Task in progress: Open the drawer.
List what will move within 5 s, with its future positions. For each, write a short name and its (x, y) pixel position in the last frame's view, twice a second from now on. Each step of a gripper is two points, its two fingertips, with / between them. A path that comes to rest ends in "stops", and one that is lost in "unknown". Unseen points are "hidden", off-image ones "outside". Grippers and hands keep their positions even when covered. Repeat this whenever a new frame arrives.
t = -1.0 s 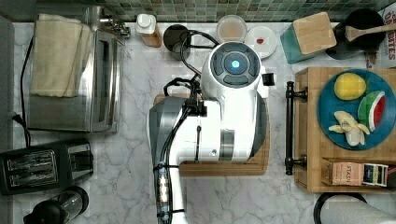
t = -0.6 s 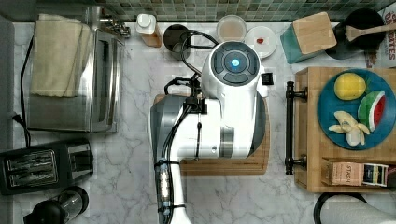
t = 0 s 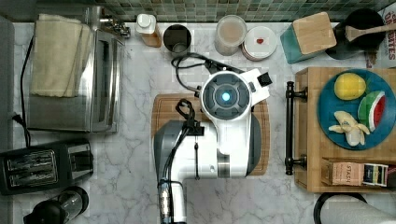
wooden drawer with black handle: (339, 128) (339, 128) (339, 128) (339, 128) (339, 128) (339, 128) (339, 128) (339, 128) (338, 128) (337, 128) (319, 128)
gripper: (240, 107)/(211, 96) (259, 114)/(230, 115) (288, 118)/(259, 115) (313, 120)/(283, 117) (309, 125)/(280, 124) (306, 120)/(277, 118) (303, 121)/(277, 120) (296, 127)/(270, 126) (294, 129)/(269, 128) (293, 129)/(268, 127) (276, 128)/(252, 123)

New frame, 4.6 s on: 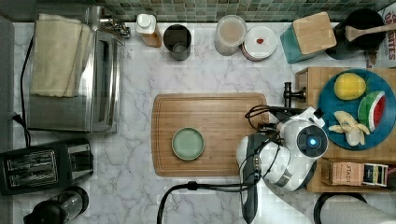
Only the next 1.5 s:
wooden drawer with black handle: (337, 128) (315, 128) (292, 128) (274, 127)
gripper: (292, 129)/(267, 126) (269, 127)/(245, 122) (235, 125)/(211, 123) (228, 125)/(203, 123)

